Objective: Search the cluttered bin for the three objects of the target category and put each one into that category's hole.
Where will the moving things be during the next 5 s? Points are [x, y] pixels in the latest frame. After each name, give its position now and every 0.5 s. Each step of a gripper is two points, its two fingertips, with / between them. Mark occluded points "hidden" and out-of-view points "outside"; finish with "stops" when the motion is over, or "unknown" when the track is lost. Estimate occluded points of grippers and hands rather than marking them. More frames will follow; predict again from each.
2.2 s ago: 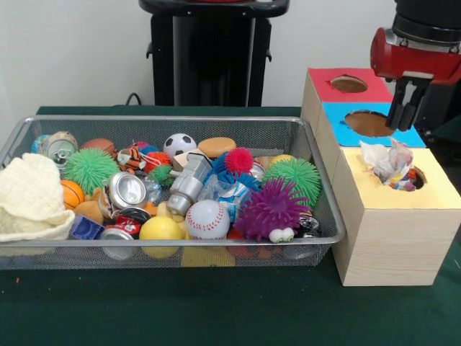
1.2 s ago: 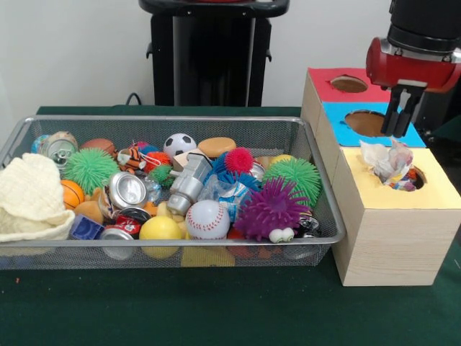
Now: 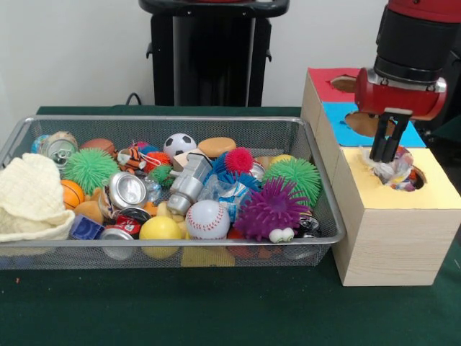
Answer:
crumpled plastic wrapper: [391, 169] [391, 171] [395, 172] [398, 176] [399, 180] [401, 182] [401, 186] [401, 187] [400, 185] [399, 181] [399, 180]
gripper: [378, 161]/[378, 161] [377, 172]/[377, 172] [383, 177]/[383, 177] [384, 185]/[384, 185] [383, 195]/[383, 195] [383, 200]/[383, 200] [385, 213]/[385, 213] [386, 215]/[386, 215] [379, 204]/[379, 204] [392, 155]/[392, 155] [405, 130]/[405, 130]

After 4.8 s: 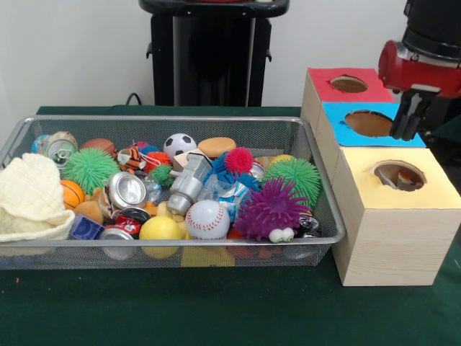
gripper: [399, 136]/[399, 136] [405, 113]/[405, 113] [368, 67]/[368, 67] [345, 46]/[345, 46] [355, 54]/[355, 54] [359, 62]/[359, 62] [337, 86]/[337, 86] [328, 124]/[328, 124] [329, 154]/[329, 154] [271, 105]/[271, 105] [128, 32]/[128, 32]

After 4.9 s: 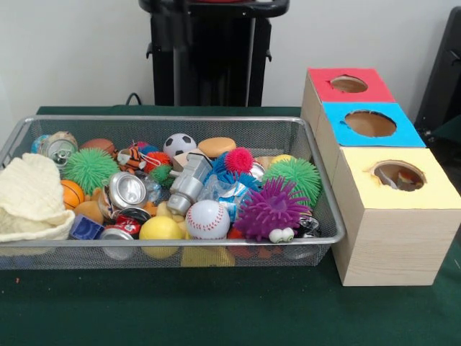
gripper: [145, 40]/[145, 40] [111, 34]/[111, 34] [175, 69]/[175, 69] [208, 86]/[208, 86] [211, 103]/[211, 103] [214, 122]/[214, 122] [224, 135]/[224, 135] [237, 141]/[237, 141] [229, 144]/[229, 144] [222, 155]/[222, 155] [222, 162]/[222, 162]

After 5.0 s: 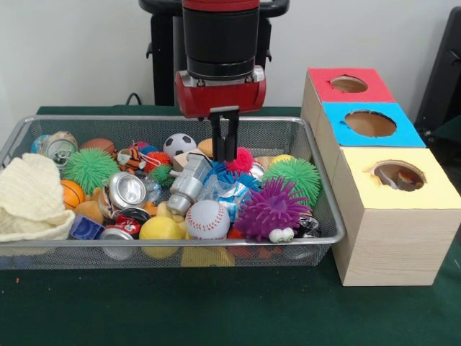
gripper: [221, 163]/[221, 163] [217, 166]/[217, 166] [229, 162]/[202, 165] [230, 156]/[200, 160] [228, 162]/[198, 166] [235, 180]/[206, 185] [260, 181]/[232, 187] [276, 187]/[249, 194] [269, 208]/[241, 214] [258, 216]/[247, 219] [248, 218]/[248, 218]

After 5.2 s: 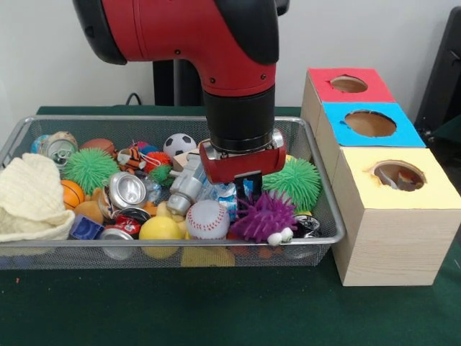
purple spiky toy with eyes: [266, 218] [246, 205] [215, 169] [199, 164] [209, 163] [191, 275] hidden hidden hidden hidden hidden
gripper: [248, 218]/[248, 218] [238, 186]/[238, 186] [207, 154]/[207, 154] [193, 147]/[193, 147] [202, 148]/[201, 148] [222, 149]/[190, 153] [227, 155]/[194, 159] [250, 147]/[219, 151] [258, 134]/[230, 138] [240, 122]/[213, 123] [224, 106]/[198, 105]

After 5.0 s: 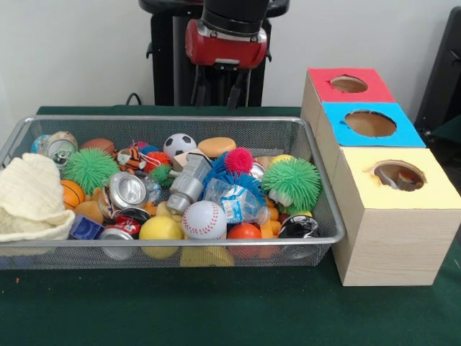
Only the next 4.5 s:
gripper: [224, 107]/[198, 106] [238, 99]/[213, 98] [257, 110]/[233, 110] [265, 141]/[241, 142] [269, 151]/[246, 153] [274, 157]/[251, 160] [275, 161]/[253, 164] [272, 159]/[251, 161] [258, 160]/[235, 161] [250, 162]/[227, 163]

